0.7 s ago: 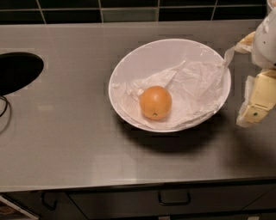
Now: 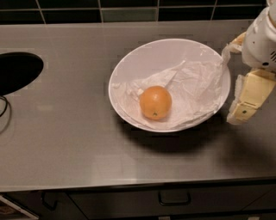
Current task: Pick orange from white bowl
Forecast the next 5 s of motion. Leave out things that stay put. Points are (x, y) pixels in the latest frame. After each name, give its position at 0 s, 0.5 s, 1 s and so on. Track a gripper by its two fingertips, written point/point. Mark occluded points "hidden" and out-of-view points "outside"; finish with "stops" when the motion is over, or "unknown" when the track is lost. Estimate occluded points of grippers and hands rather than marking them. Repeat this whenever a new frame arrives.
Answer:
robot gripper: (233, 121)/(227, 48) (216, 113)/(208, 43) (199, 106)/(190, 38) (183, 103)/(173, 39) (174, 109)/(163, 55) (166, 115)/(157, 71) (163, 118)/(154, 79) (161, 121)/(151, 83) (158, 122)/(149, 85) (156, 123)/(148, 86) (156, 123)/(149, 87)

